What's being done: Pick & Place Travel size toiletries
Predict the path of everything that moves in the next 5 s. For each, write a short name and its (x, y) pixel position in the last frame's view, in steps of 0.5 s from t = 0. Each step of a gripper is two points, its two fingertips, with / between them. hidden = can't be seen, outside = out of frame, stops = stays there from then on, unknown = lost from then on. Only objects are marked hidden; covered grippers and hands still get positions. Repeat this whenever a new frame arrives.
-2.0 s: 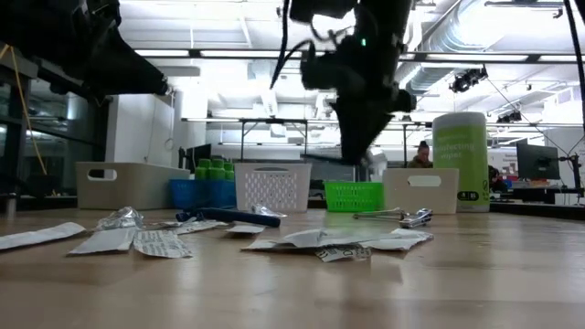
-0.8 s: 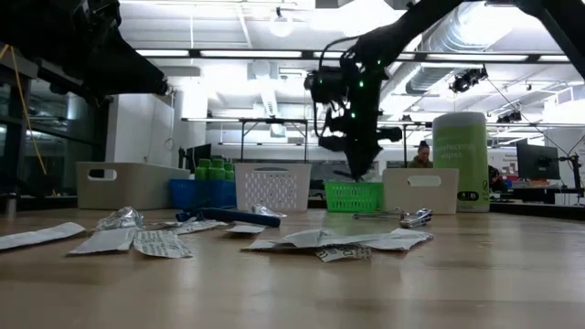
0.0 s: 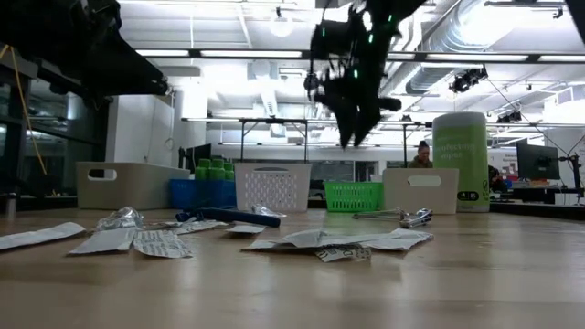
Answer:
dark blue razor: (209, 215) (209, 215) (209, 215) (209, 215) (209, 215) (205, 213) (203, 207) (209, 196) (232, 215) stops
dark blue razor: (229, 217) (229, 217) (229, 217) (229, 217) (229, 217) (229, 217) (229, 217) (229, 217) (215, 218) stops
robot's left gripper: (162, 88)/(162, 76) (180, 117)/(180, 110) (209, 165)/(194, 171) (213, 200)/(194, 205) (210, 213)/(191, 219) (191, 221)/(184, 222) (178, 222)/(176, 222) (204, 192)/(202, 192) (220, 180)/(219, 180) (225, 179)/(210, 181) (216, 185)/(207, 189)
robot's right gripper: (347, 145)/(357, 144) (339, 108)/(347, 110) (351, 105)/(357, 107) (358, 107)/(363, 108) (362, 109)/(367, 109) (362, 109)/(367, 110) (363, 107)/(368, 108) (384, 148)/(390, 144) (358, 180)/(366, 179) stops

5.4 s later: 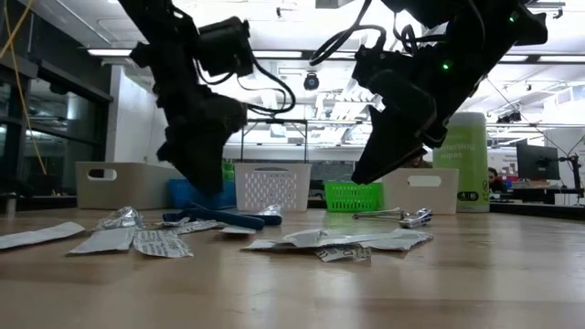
dark blue razor: (234, 217) (234, 217) (228, 213) (213, 197) (224, 183) (234, 168) (242, 158) (243, 156) (251, 148) (249, 151) (260, 150)
robot's left gripper: (210, 197)/(219, 193) (199, 208)/(209, 205) (194, 222)/(205, 220) (192, 222)/(193, 222) (205, 214)/(205, 214) (240, 201)/(240, 201) (249, 196)/(250, 196) (251, 194)/(252, 194) (260, 189)/(261, 188) (260, 189)/(260, 188) (253, 184)/(259, 177)
robot's right gripper: (355, 180)/(363, 180) (354, 180)/(362, 179) (353, 178)/(360, 179) (354, 179)/(361, 179) (340, 168)/(347, 170) (278, 155)/(291, 158) (249, 167)/(267, 167) (235, 144)/(249, 146) (236, 147)/(244, 148) (237, 144)/(239, 145) (242, 154)/(243, 154)

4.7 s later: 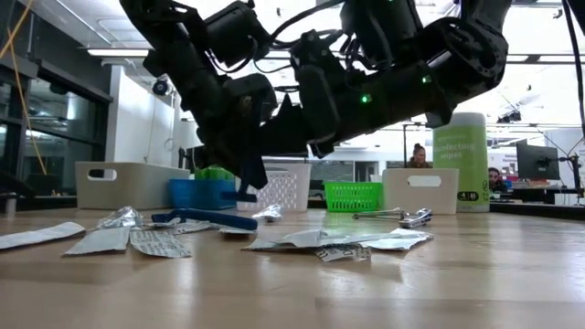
dark blue razor: (249, 153) (268, 149) (329, 117) (346, 153) hidden hidden hidden hidden hidden hidden hidden
robot's left gripper: (261, 188)/(264, 185) (232, 164)/(239, 159) (193, 155)/(197, 151) (185, 151)/(187, 144) (183, 152)/(186, 144) (179, 154)/(181, 145) (191, 162)/(173, 160) (209, 182)/(181, 185) (213, 208)/(182, 215) (209, 217)/(184, 225) (200, 220)/(192, 222)
robot's right gripper: (237, 148)/(238, 148) (259, 146)/(261, 146) (324, 115)/(326, 115) (340, 152)/(342, 151) (340, 156)/(345, 154) (337, 139)/(341, 139) (346, 148)/(349, 148) (345, 139)/(346, 141) (346, 136)/(347, 138) stops

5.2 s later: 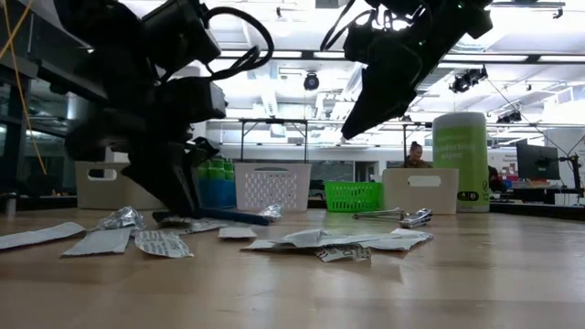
dark blue razor: (211, 216) (226, 176) (231, 167) (244, 153) (250, 146) (261, 142) (277, 135) (293, 129) (329, 150) (354, 175) hidden
robot's left gripper: (197, 219)/(193, 219) (211, 181)/(208, 181) (217, 174)/(214, 174) (231, 159)/(229, 159) (234, 155)/(231, 155) (231, 157)/(229, 157) (232, 159)/(223, 159) (204, 144)/(195, 145) (194, 150)/(187, 148) (194, 141)/(185, 137) (194, 141)/(187, 136)
robot's right gripper: (343, 133)/(345, 136) (333, 132)/(335, 135) (318, 132)/(318, 133) (269, 141)/(277, 141) (255, 149)/(263, 153) (257, 159)/(259, 160) (262, 160)/(263, 161) (309, 135)/(310, 135) (362, 136)/(364, 136) (357, 169)/(361, 169) (346, 154)/(358, 156)

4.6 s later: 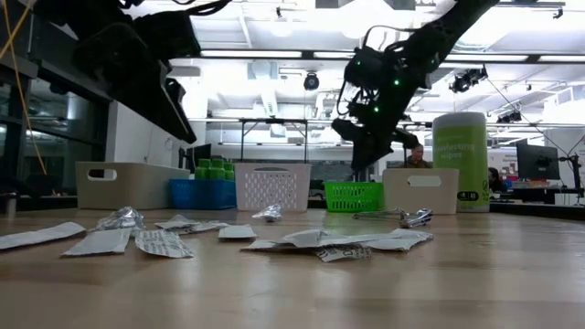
robot's left gripper: (194, 141)/(185, 137) (194, 141)/(187, 136) (197, 139)/(192, 132) (184, 127)/(178, 121) (176, 129)/(168, 124) (176, 140)/(167, 136) (184, 157)/(179, 155) (171, 169)/(167, 164) (164, 172)/(163, 161) (170, 162)/(165, 153) (170, 162)/(166, 152)
robot's right gripper: (355, 168)/(360, 168) (345, 149)/(358, 152) (344, 103)/(353, 110) (350, 71)/(358, 81) (344, 51)/(353, 63) (310, 81)/(320, 92) (300, 80)/(309, 92) (306, 90)/(315, 101) (306, 112)/(315, 120) (357, 124)/(348, 135) (373, 171)/(375, 180)

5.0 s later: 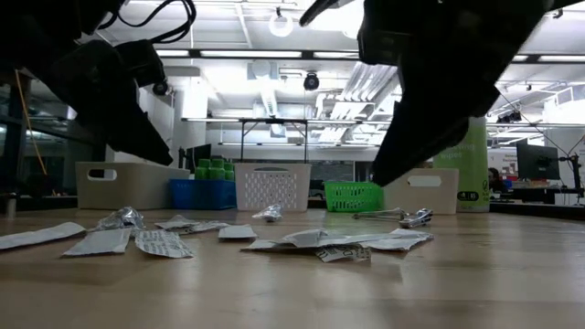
white sachet: (399, 239) (399, 239) (399, 239) (394, 241) (402, 239) (404, 171) (410, 138) (420, 155) hidden hidden hidden
robot's left gripper: (170, 162)/(166, 152) (169, 163)/(165, 153) (170, 163)/(166, 153) (170, 163)/(166, 153) (169, 163)/(165, 153) (169, 163)/(166, 153) (168, 164)/(165, 153) (166, 165)/(163, 153) (166, 165)/(163, 153) (162, 169)/(159, 158) (124, 185)/(115, 169)
robot's right gripper: (373, 171)/(375, 180) (401, 188)/(398, 188) (399, 226)/(398, 216) (402, 254)/(403, 245) (406, 251)/(406, 251) (390, 161)/(390, 161) (414, 128)/(414, 128) (431, 151)/(432, 150) (419, 153)/(429, 148) (406, 150)/(414, 148) (393, 128)/(398, 131)

